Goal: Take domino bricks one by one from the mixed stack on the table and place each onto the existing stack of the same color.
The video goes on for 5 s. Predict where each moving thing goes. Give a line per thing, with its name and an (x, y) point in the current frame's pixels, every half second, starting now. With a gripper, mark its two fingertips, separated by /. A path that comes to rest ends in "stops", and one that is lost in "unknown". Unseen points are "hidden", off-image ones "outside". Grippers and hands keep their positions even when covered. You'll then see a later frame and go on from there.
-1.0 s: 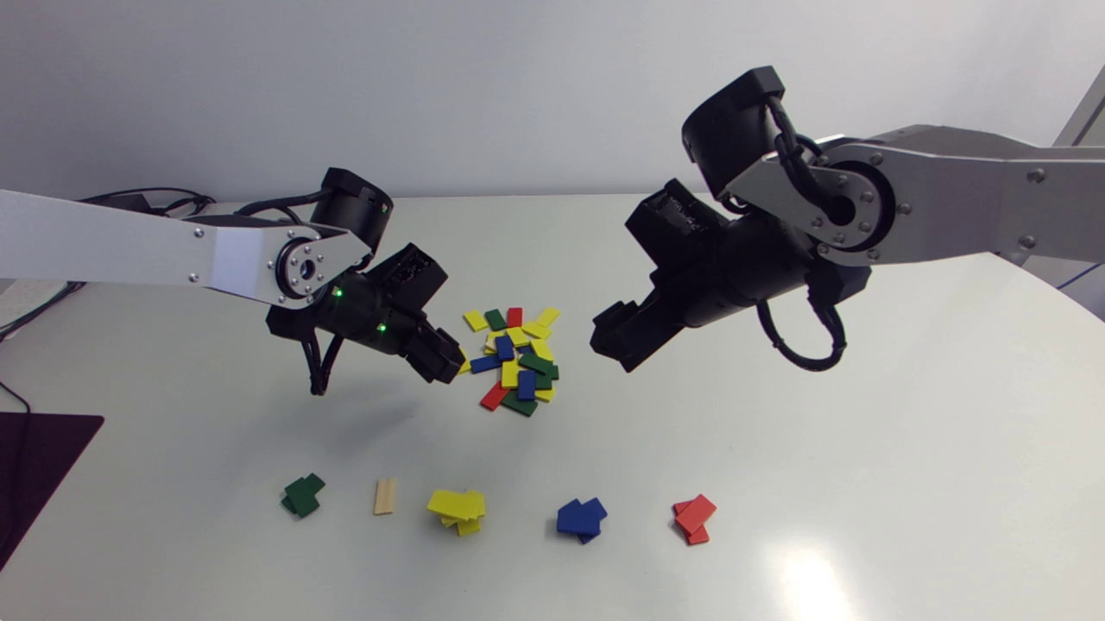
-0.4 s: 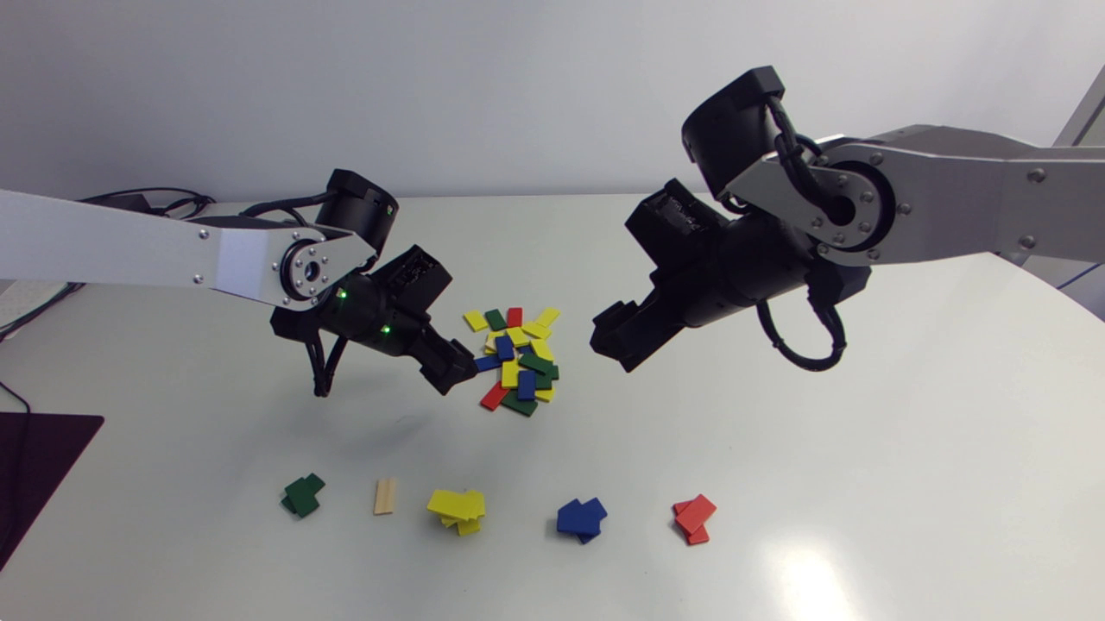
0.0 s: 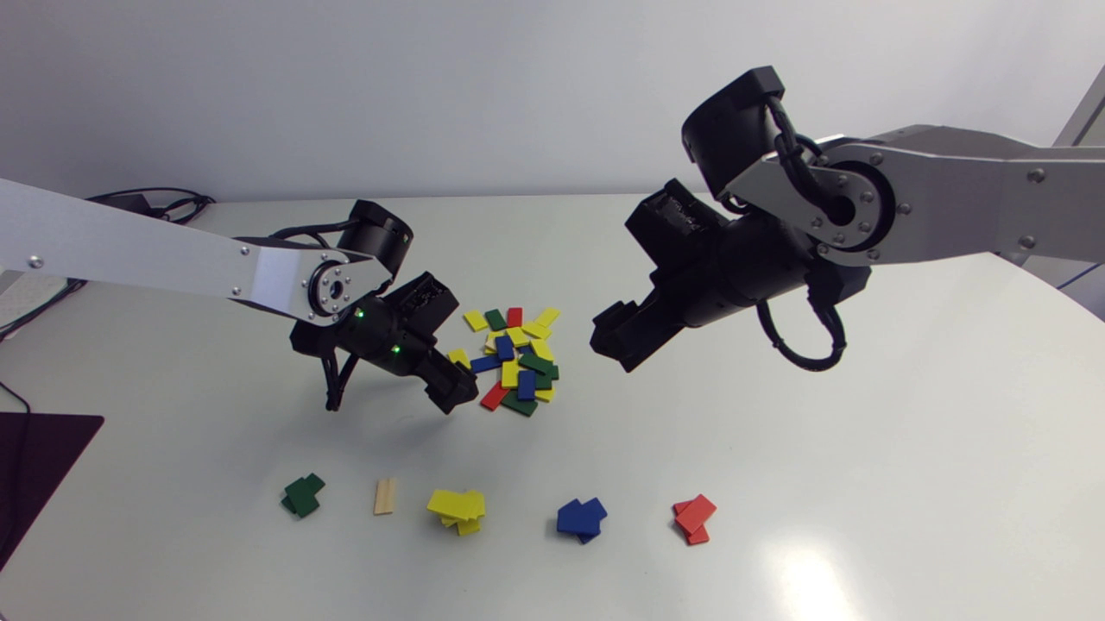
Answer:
red domino brick: (494, 397) (494, 397) (494, 397) (494, 396) (494, 396) (494, 395) (475, 390) (504, 397) (557, 428) (570, 453) (588, 459)
robot's left gripper: (436, 367)/(477, 405) (449, 370)/(487, 408) (461, 379)/(498, 416) (467, 386)/(500, 419) (481, 388)/(503, 410) (481, 394)/(492, 405) (459, 393)/(469, 403) (486, 389)/(494, 403) (554, 430)/(557, 448) (565, 465)/(564, 485) (582, 461)/(580, 482)
robot's right gripper: (590, 355)/(644, 315) (590, 355)/(644, 315) (590, 355)/(643, 315) (590, 355)/(643, 315) (590, 354)/(644, 315) (591, 354)/(644, 315) (586, 357)/(636, 317) (587, 402)/(620, 349) (622, 463)/(639, 393) (634, 503)/(640, 425) (612, 504)/(616, 433)

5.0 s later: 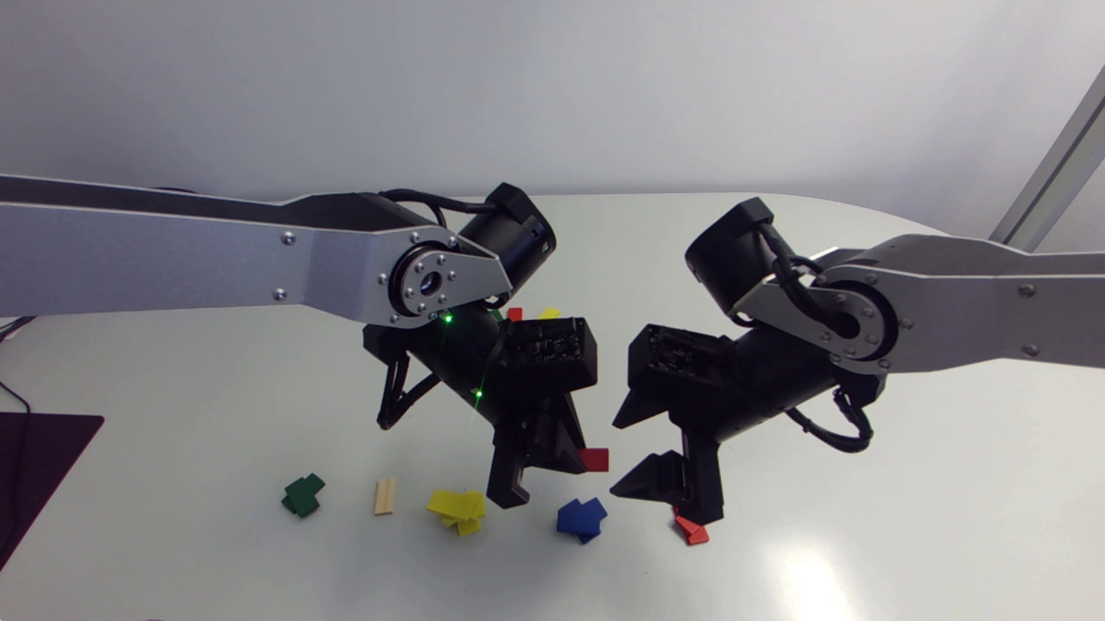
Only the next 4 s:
red domino brick: (587, 459) (596, 466) (599, 467) (629, 477) (658, 486) (683, 495) (688, 504) (693, 508) (697, 512)
robot's left gripper: (582, 460)/(580, 482) (591, 468)/(589, 490) (592, 470)/(591, 492) (603, 445)/(600, 505) (589, 413)/(590, 493) (578, 418)/(582, 499) (567, 422)/(572, 506) stops
robot's right gripper: (613, 504)/(617, 432) (607, 493)/(610, 444) (608, 495)/(609, 472) (614, 487)/(615, 469) (659, 482)/(661, 464) (695, 524)/(697, 507) (699, 530)/(702, 513) (705, 536)/(708, 519) (711, 536)/(715, 516)

